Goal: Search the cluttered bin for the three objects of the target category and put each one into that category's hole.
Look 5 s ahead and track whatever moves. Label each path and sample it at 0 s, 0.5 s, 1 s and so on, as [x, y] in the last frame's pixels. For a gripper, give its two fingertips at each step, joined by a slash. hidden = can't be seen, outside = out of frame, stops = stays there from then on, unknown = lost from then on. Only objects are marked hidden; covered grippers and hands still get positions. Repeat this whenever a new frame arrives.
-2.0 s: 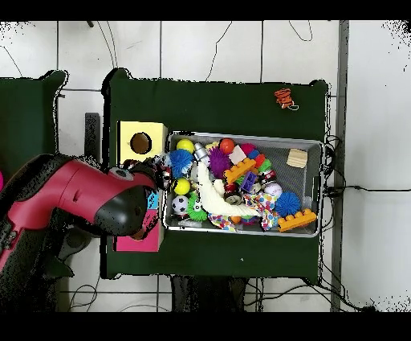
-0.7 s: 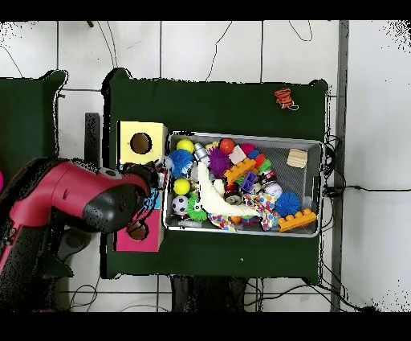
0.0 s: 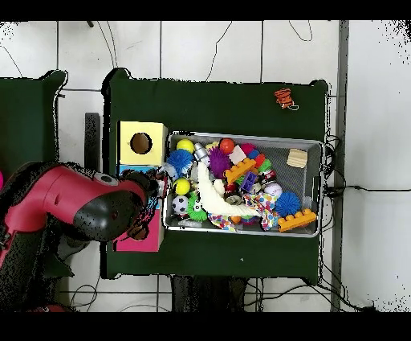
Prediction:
small clear plastic bottle: [167, 172] [165, 172] [164, 172] [162, 172] [162, 172] [164, 173] [166, 174] [167, 175] [167, 175] [163, 175] [153, 167]
gripper: [161, 170]/[164, 170] [161, 170]/[164, 170] [157, 170]/[160, 171] [156, 170]/[159, 170] [155, 170]/[158, 170] [156, 170]/[159, 171] [158, 172]/[161, 173] [160, 174]/[163, 174] [159, 174]/[162, 175] [156, 175]/[160, 175] [150, 165]/[153, 165]

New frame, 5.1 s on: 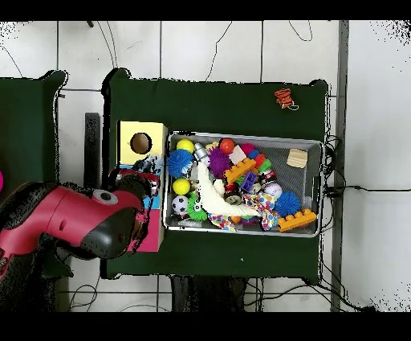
small clear plastic bottle: [150, 165] [144, 160] [144, 168] [145, 176] [144, 179] [142, 181] stops
gripper: [148, 160]/[151, 161] [141, 153]/[144, 153] [141, 168]/[144, 169] [143, 177]/[147, 177] [141, 177]/[144, 178] [137, 178]/[140, 178] [139, 180]/[142, 181] [139, 181]/[142, 181] [132, 181]/[146, 183] stops

